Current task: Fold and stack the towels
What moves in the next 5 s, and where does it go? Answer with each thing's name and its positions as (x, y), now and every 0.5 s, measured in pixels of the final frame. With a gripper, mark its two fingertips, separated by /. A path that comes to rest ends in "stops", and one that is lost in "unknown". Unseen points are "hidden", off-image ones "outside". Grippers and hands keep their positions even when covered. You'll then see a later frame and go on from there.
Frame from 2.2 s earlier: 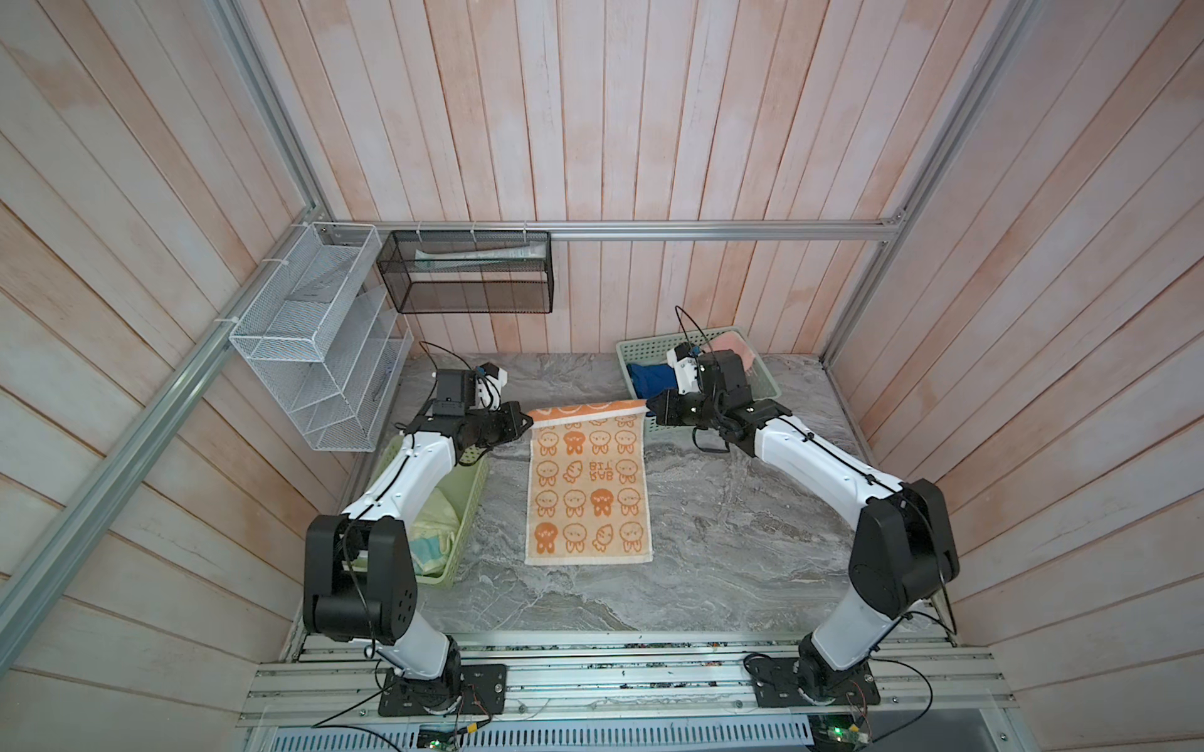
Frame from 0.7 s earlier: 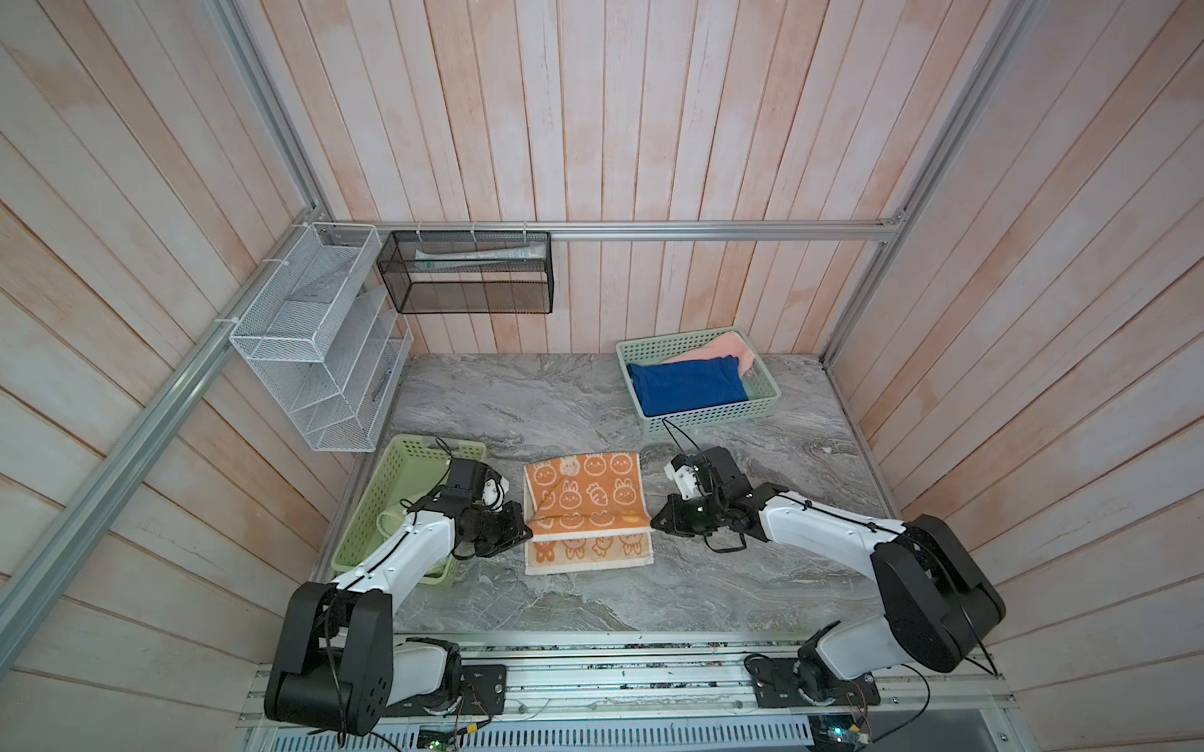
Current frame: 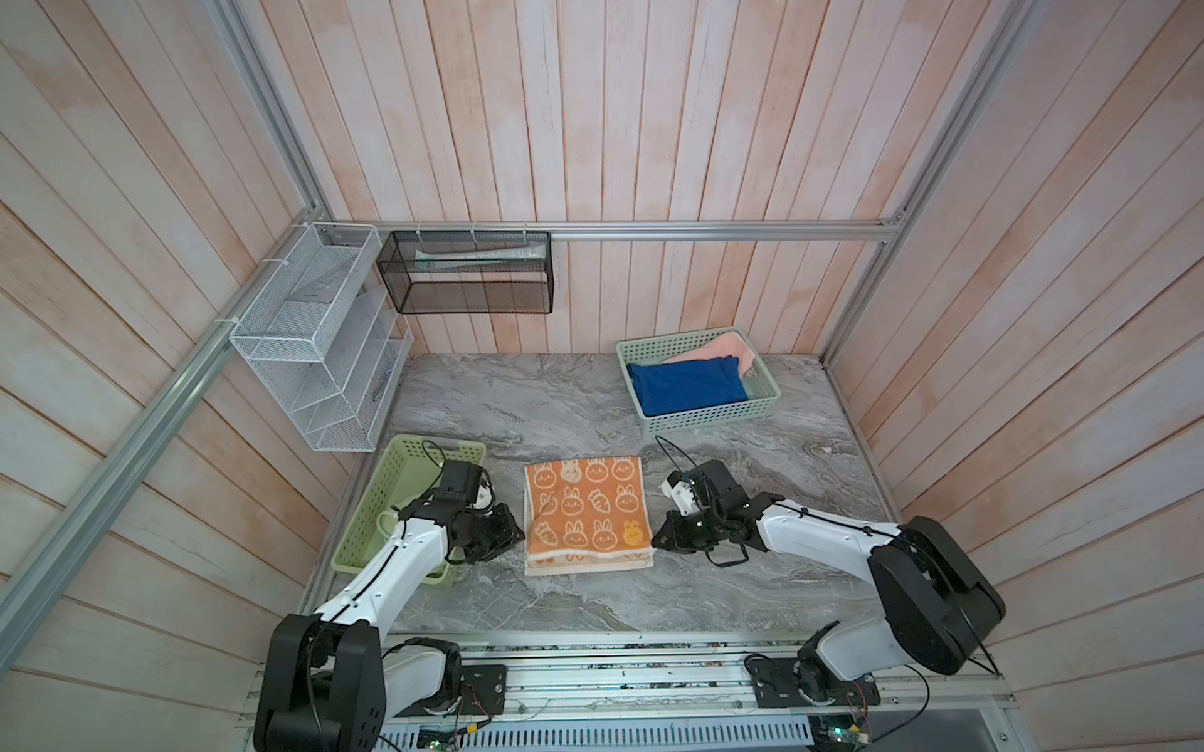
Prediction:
robot's left gripper: (515, 543)/(524, 537) (519, 559)/(531, 550) (528, 569)/(538, 561) (529, 567)/(538, 560) (533, 567)/(544, 559) (537, 566)/(546, 558) (541, 546)/(541, 546) (533, 561)/(533, 561) (534, 576)/(534, 576) (521, 568)/(535, 558) (544, 566)/(558, 560)

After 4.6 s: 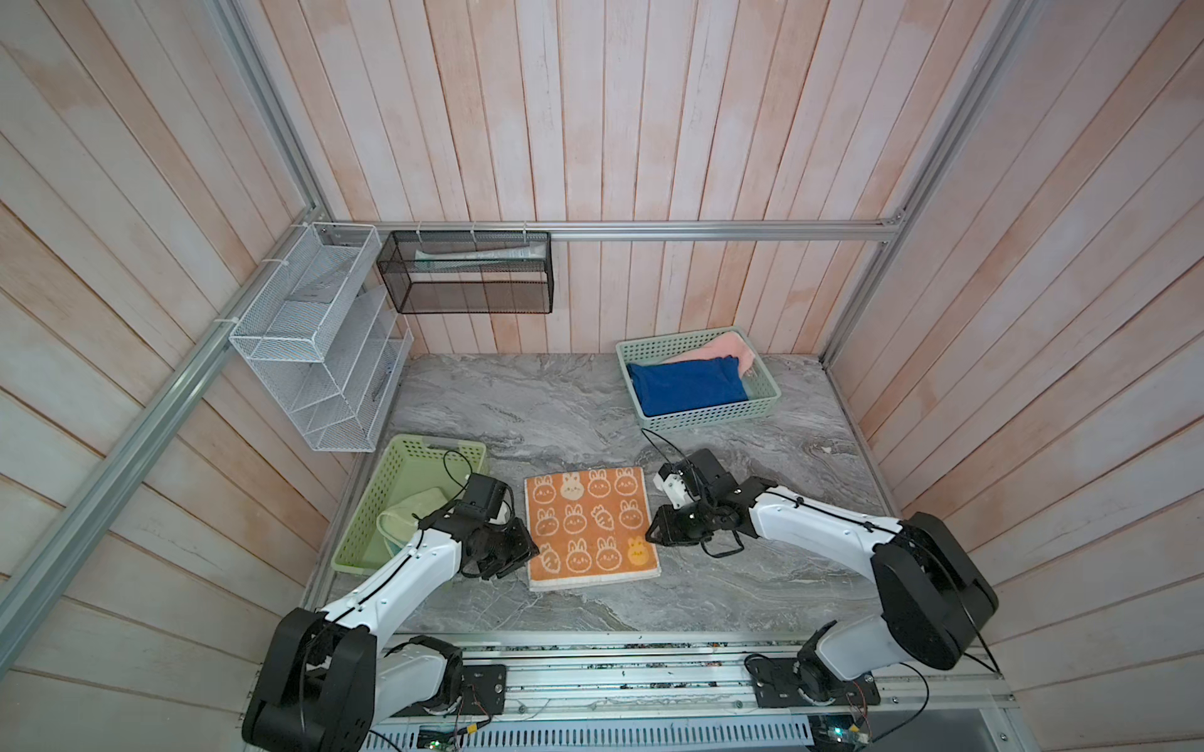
robot's left gripper: (525, 561)/(538, 552) (548, 569)/(562, 563) (539, 560)/(558, 551) (528, 498)/(546, 489) (540, 489)/(548, 485) (547, 481)/(547, 481) (549, 461)/(549, 461) (545, 511)/(545, 511) (545, 506)/(545, 506) (535, 530)/(552, 525) (528, 566)/(542, 554)
robot's right gripper: (647, 538)/(656, 537) (643, 553)/(648, 553) (649, 544)/(660, 543) (647, 479)/(659, 482) (639, 473)/(646, 474) (643, 472)/(643, 472) (648, 452)/(648, 452) (660, 513)/(660, 513) (633, 473)/(646, 474) (636, 469)/(650, 471) (630, 476)/(644, 478)

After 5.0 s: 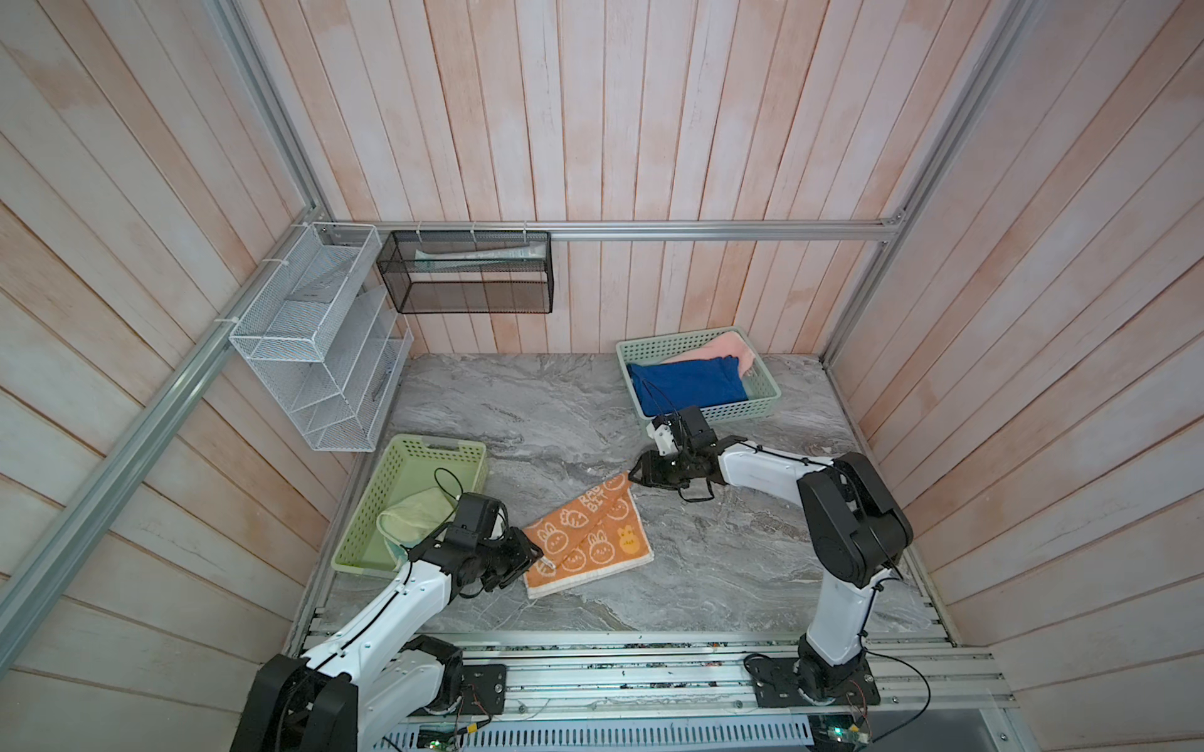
robot's left gripper: (528, 566)/(542, 554) (541, 566)/(552, 553) (555, 557)/(561, 548) (570, 514)/(570, 514) (558, 479)/(558, 479) (550, 508)/(551, 508) (542, 521)/(542, 520) (524, 543)/(537, 533) (531, 549)/(540, 541) (537, 543)/(537, 543) (528, 570)/(542, 556)
robot's right gripper: (630, 476)/(644, 478) (623, 476)/(635, 477) (631, 480)/(631, 480) (655, 470)/(655, 470) (664, 474)/(665, 474) (656, 530)/(657, 530) (652, 542)/(653, 542) (648, 549)/(662, 552) (647, 549)/(657, 551) (651, 537)/(651, 537) (647, 542)/(671, 545)

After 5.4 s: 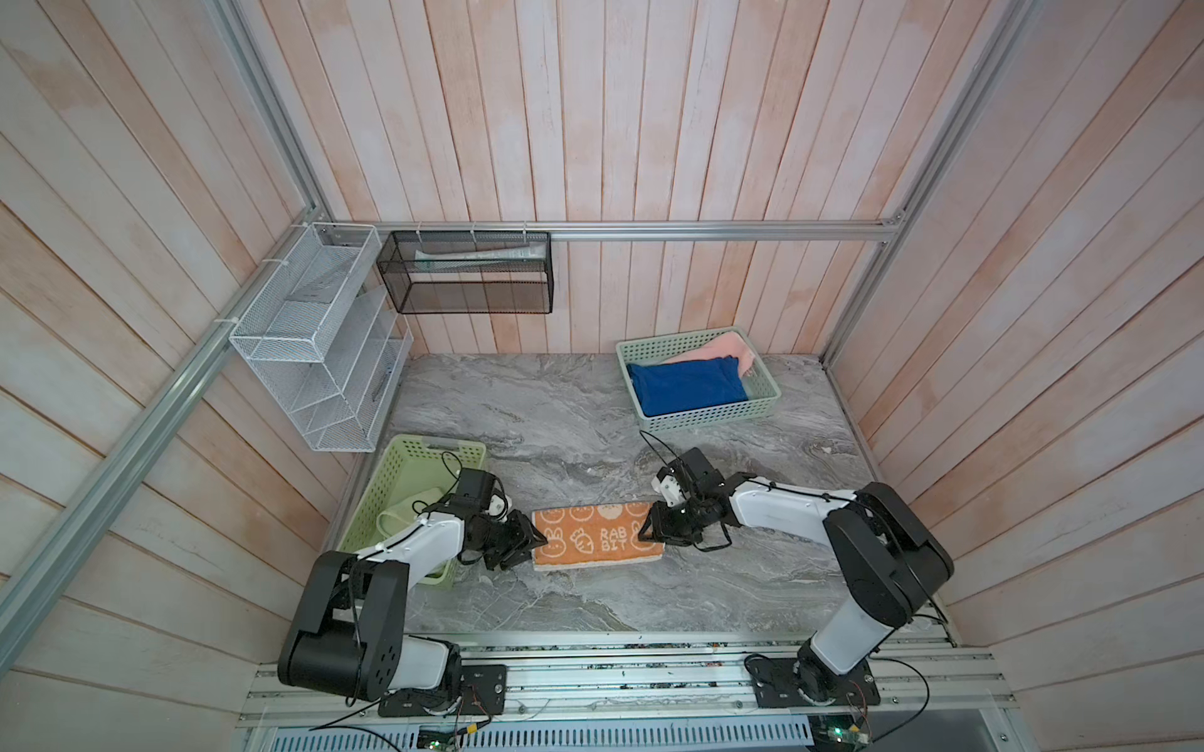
orange bunny-print towel: (596, 536) (587, 494) (640, 361) (668, 376) (673, 383) (696, 372) stops
yellow and teal towel: (418, 528) (418, 528) (418, 528) (418, 528) (418, 528) hidden hidden hidden (463, 499) (609, 418) (623, 504)
robot's left gripper: (532, 554)/(547, 542) (521, 545)/(534, 533) (524, 519)/(537, 507) (527, 515)/(539, 503) (575, 478)/(587, 471) (574, 479)/(586, 472) (499, 422)/(517, 416) (426, 538)/(452, 514) (461, 444)/(462, 443) (588, 365)/(598, 364) (542, 471)/(559, 463)
robot's right gripper: (640, 537)/(653, 539) (628, 472)/(628, 472) (665, 339)/(665, 339) (704, 377)/(705, 377) (708, 371)/(709, 371) (732, 365)/(754, 362) (715, 343)/(738, 338) (639, 436)/(659, 428) (653, 455)/(671, 450) (673, 448)/(692, 444) (671, 491)/(690, 491)

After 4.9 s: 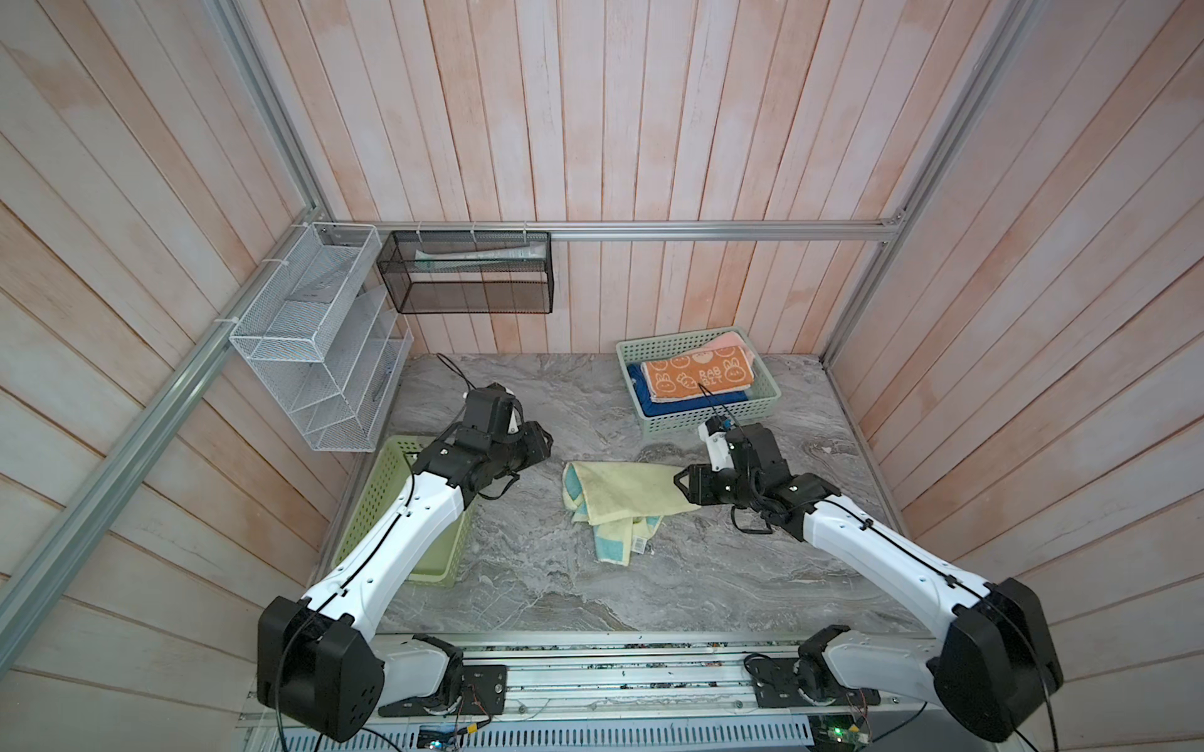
yellow and teal towel: (623, 504) (623, 504) (623, 504) (623, 502) (650, 458) (584, 473) (560, 506) (562, 514) (567, 511) (583, 505) (636, 486)
robot's left gripper: (533, 448)/(551, 440) (586, 525)/(599, 519) (598, 515)/(606, 510) (599, 486)/(600, 485) (590, 402)/(590, 402) (572, 387)/(572, 387) (575, 424)/(575, 424) (609, 442)/(609, 442) (609, 442)/(609, 442) (607, 437)/(607, 437) (591, 434)/(591, 434)
robot's right gripper: (674, 480)/(693, 479) (681, 504)/(700, 507) (684, 494)/(700, 497) (696, 480)/(696, 480) (739, 408)/(739, 408) (791, 380)/(791, 380) (667, 448)/(679, 444) (638, 505)/(656, 487) (627, 517)/(644, 497) (635, 506)/(635, 505) (733, 455)/(734, 454)

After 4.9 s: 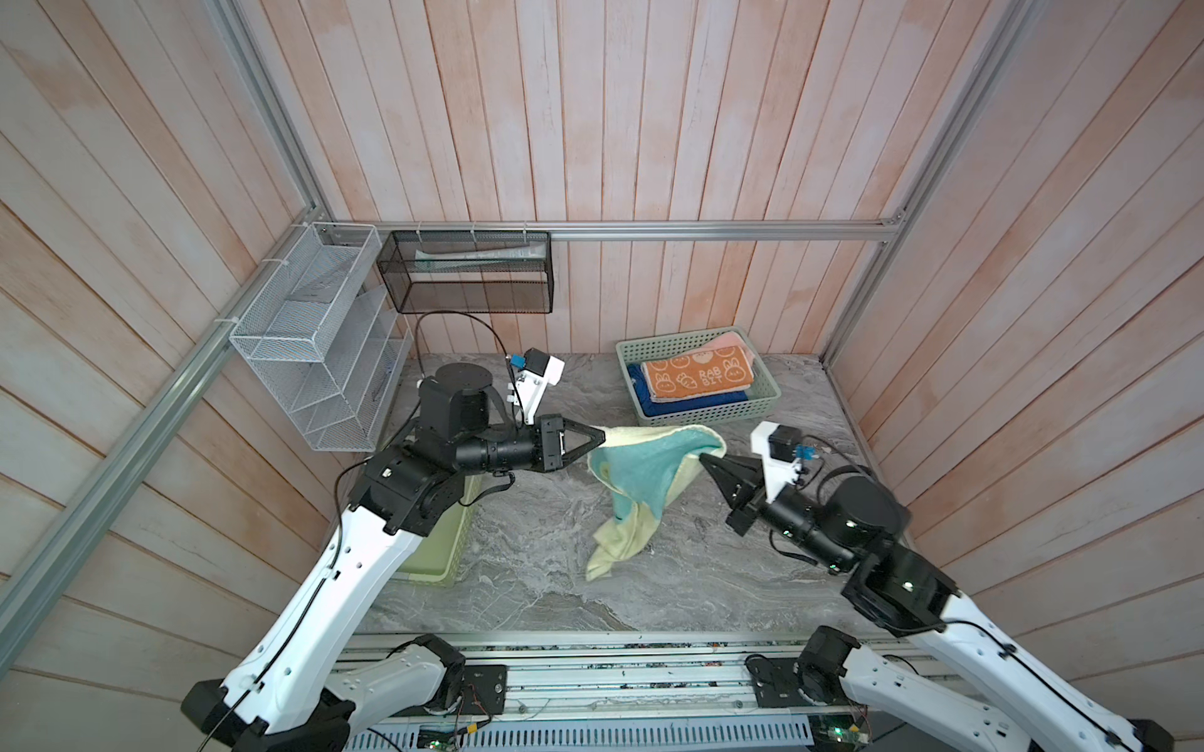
yellow and teal towel: (641, 485) (616, 490) (591, 494) (581, 509) (581, 519) (591, 512) (598, 509) (598, 518) (599, 528) (604, 526) (610, 517)
robot's left gripper: (602, 437)/(602, 437) (561, 435)/(561, 435) (529, 404)/(529, 404) (528, 421)/(528, 421) (544, 525)/(544, 525) (557, 524)/(557, 523) (556, 499)/(557, 499) (550, 552)/(551, 552) (547, 533)/(547, 533) (554, 568)/(554, 568) (566, 531)/(566, 530)
robot's right gripper: (700, 464)/(701, 463) (730, 436)/(731, 435) (647, 402)/(648, 402) (628, 406)/(629, 406) (636, 510)/(636, 509) (642, 504)/(642, 503) (659, 486)/(660, 486) (655, 537)/(655, 537) (654, 536)/(655, 535) (654, 560)/(654, 560) (669, 519)/(669, 519)

